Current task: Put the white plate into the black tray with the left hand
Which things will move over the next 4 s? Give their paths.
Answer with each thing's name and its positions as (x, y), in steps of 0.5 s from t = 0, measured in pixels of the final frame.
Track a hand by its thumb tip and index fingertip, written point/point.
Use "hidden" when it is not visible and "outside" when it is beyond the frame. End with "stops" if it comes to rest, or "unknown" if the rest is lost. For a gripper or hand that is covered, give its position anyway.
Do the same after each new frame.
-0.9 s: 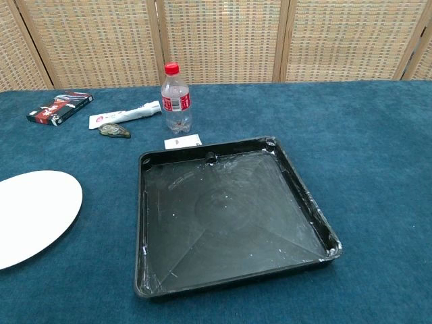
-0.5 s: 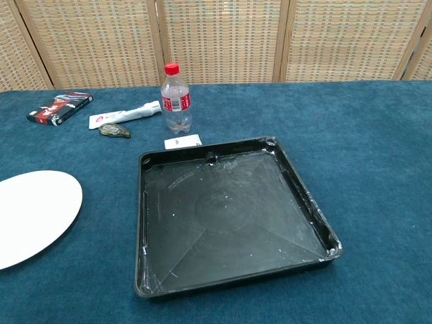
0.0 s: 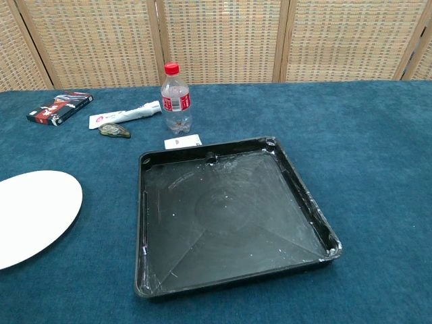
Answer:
white plate: (22, 221) (22, 221) (22, 221) (26, 213) (24, 191) (44, 139) (143, 142) (224, 164) (241, 181)
left robot hand: outside outside (0, 247)/(1, 232) (0, 244)/(3, 232) outside outside outside (187, 153)/(198, 145) (202, 183)/(211, 173)

